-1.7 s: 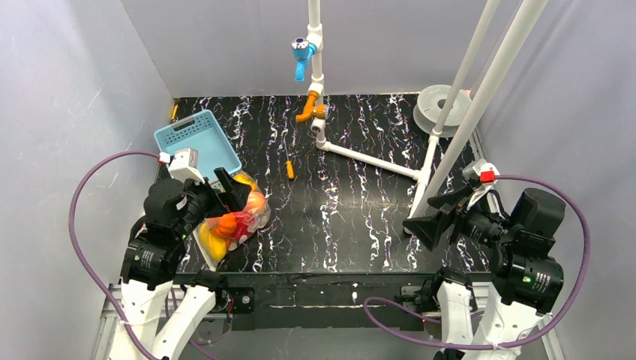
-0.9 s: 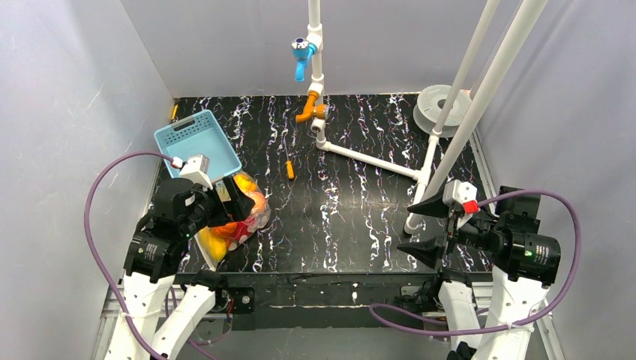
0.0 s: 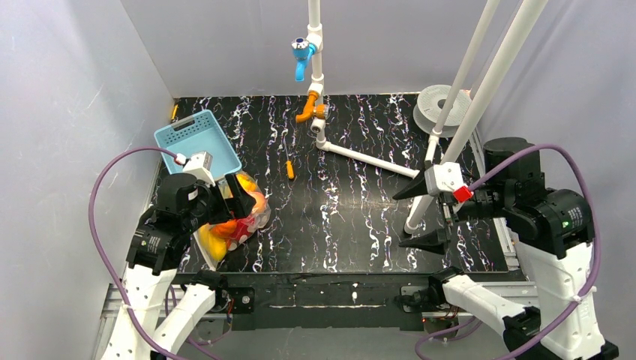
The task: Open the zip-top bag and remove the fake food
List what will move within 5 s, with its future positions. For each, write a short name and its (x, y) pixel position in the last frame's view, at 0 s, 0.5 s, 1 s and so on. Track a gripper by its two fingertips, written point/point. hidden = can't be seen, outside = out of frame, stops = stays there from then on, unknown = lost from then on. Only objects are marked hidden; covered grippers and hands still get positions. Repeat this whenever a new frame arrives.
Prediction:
clear zip-top bag of fake food with red polka-dot print: (232, 219) (232, 219) (232, 219) (234, 219) (239, 218) (283, 209) (300, 204) (306, 213) (306, 224) (309, 222) (316, 212)
robot's left gripper: (227, 203)/(256, 200) (225, 202)/(253, 198) (214, 213)/(245, 204) (224, 208)/(250, 208) (243, 201)/(243, 201) (277, 199)/(277, 199) (293, 189)/(293, 189) (295, 197)/(295, 197) (301, 204)/(301, 204) (292, 203)/(305, 195) (263, 195)/(283, 212)
robot's right gripper: (396, 242)/(391, 199) (353, 198)/(358, 157) (328, 206)/(337, 172) (324, 217)/(331, 185) (330, 213)/(336, 183) (339, 221)/(339, 192) (348, 239)/(334, 209) (338, 237)/(318, 204) (329, 220)/(316, 194) (320, 208)/(320, 208) (330, 178)/(330, 178)

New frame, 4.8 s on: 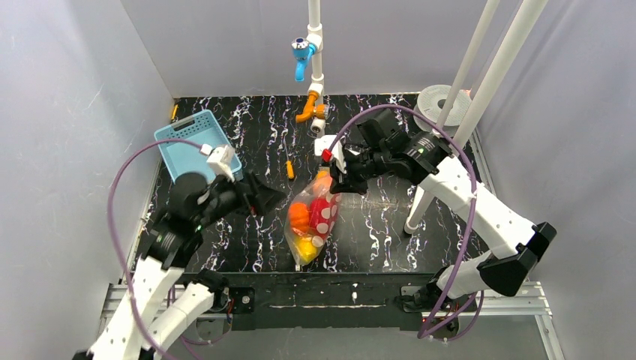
clear zip-top bag of fake food with red polka-dot print: (313, 218) (322, 204) (330, 190) (326, 190) (331, 197) (327, 203) (325, 209) (321, 213) (315, 216) stops
robot's left gripper: (265, 189)/(286, 195) (269, 210)/(287, 227) (276, 196)/(295, 208) (276, 188)/(292, 203) (284, 189)/(287, 192) (286, 188)/(287, 189) (281, 198)/(281, 199) (280, 203)/(281, 203) (283, 198)/(284, 198) (296, 183)/(297, 183) (299, 179)/(300, 179)
robot's right gripper: (330, 192)/(330, 192) (336, 158)/(336, 158) (336, 157)/(336, 157) (335, 166)/(335, 166) (336, 173)/(336, 173) (344, 178)/(344, 178) (345, 180)/(345, 180) (347, 178)/(347, 178) (344, 179)/(351, 167) (316, 213)/(312, 184) (301, 196)/(301, 194)

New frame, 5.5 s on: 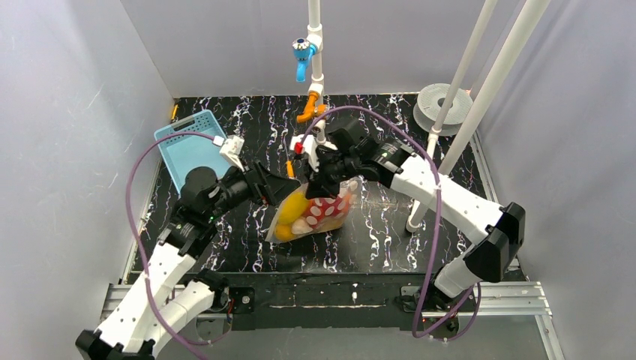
clear zip-top bag of fake food with red polka-dot print: (312, 212) (313, 214) (313, 216) (311, 216) (307, 218) (309, 219) (315, 222) (315, 225) (318, 224) stops
robot's left gripper: (283, 178)/(299, 184) (277, 186)/(292, 201) (298, 195)/(305, 202) (301, 199)/(301, 199) (302, 202)/(302, 202) (311, 204)/(311, 204) (314, 205)/(314, 205) (313, 206)/(313, 206) (312, 207)/(312, 207) (306, 195)/(315, 214) (302, 177)/(317, 194)
robot's right gripper: (306, 196)/(306, 196) (315, 197)/(315, 197) (317, 197)/(317, 197) (320, 204)/(320, 198) (329, 205)/(327, 177) (319, 207)/(315, 181) (322, 211)/(316, 198) (324, 213)/(317, 199) (323, 209)/(319, 200) (322, 203)/(322, 203) (323, 201)/(323, 201)

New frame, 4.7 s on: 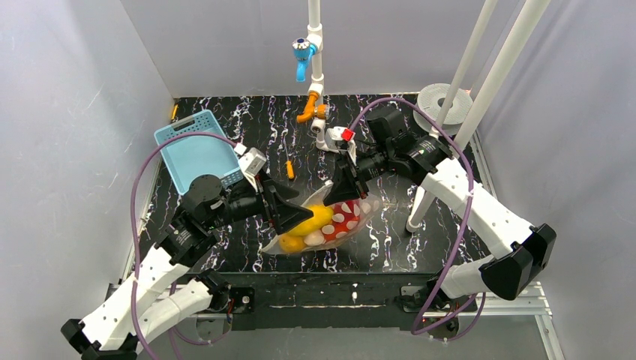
robot's left gripper: (300, 193)/(312, 213) (309, 175)/(324, 190) (321, 175)/(328, 185) (328, 180)/(331, 186) (331, 183)/(331, 183) (327, 184)/(328, 185) (325, 186)/(325, 186) (322, 189)/(322, 190) (321, 189)/(321, 189) (313, 186)/(321, 196) (316, 178)/(328, 190)

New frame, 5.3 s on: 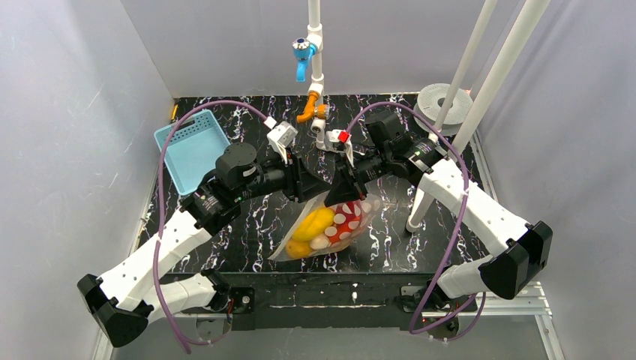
robot's left gripper: (325, 180)/(330, 185) (323, 181)/(326, 184) (324, 184)/(326, 187) (326, 187)/(326, 187) (323, 192)/(323, 192) (322, 197)/(323, 198) (323, 202)/(323, 202) (323, 199)/(323, 200) (323, 200)/(323, 200) (321, 200)/(322, 200) (317, 203)/(317, 203)
robot's right gripper: (324, 203)/(324, 203) (324, 203)/(324, 203) (325, 204)/(325, 204) (325, 204)/(325, 204) (326, 204)/(326, 204) (328, 208)/(327, 207) (331, 220)/(325, 205) (328, 211)/(325, 201) (325, 202)/(325, 202) (331, 196)/(331, 196) (334, 194)/(334, 194)

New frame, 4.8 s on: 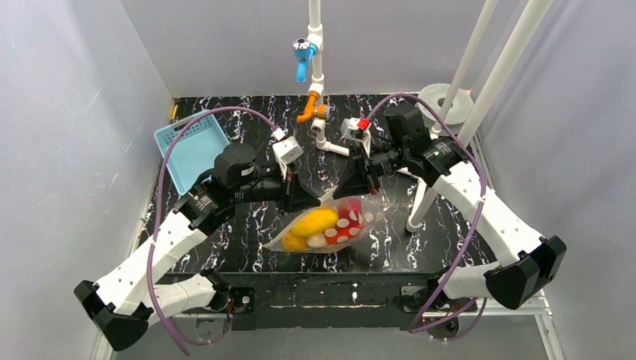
clear zip-top bag of fake food with red polka-dot print: (324, 225) (322, 225) (320, 225) (319, 225) (318, 225) (316, 224) (314, 223) stops
robot's left gripper: (320, 201)/(320, 201) (311, 207)/(311, 207) (302, 213)/(302, 213) (292, 216)/(293, 216) (285, 219)/(285, 219) (275, 222)/(275, 223) (265, 222)/(265, 223) (257, 220)/(257, 220) (248, 224)/(248, 224) (255, 218)/(265, 237) (275, 196)/(295, 219)

